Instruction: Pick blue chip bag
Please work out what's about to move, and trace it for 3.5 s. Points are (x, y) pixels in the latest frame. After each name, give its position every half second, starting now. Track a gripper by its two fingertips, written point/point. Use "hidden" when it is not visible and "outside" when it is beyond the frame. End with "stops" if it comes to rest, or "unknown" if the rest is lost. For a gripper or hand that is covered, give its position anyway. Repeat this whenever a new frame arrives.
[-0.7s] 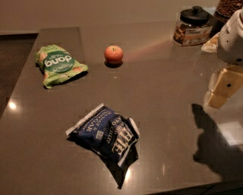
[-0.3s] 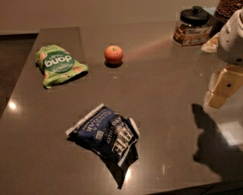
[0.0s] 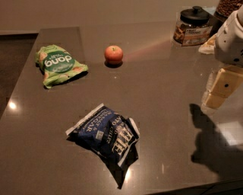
blue chip bag: (106, 134) (106, 134) (106, 134) (106, 134) (105, 134) (100, 129) (89, 112) (78, 94)
robot gripper: (199, 51)/(205, 113) (174, 68)/(185, 133) (148, 85)/(162, 153) (125, 98)/(140, 171) (114, 110)/(130, 173) (106, 114)/(119, 161) (98, 100)/(106, 133) (90, 86)/(93, 105)

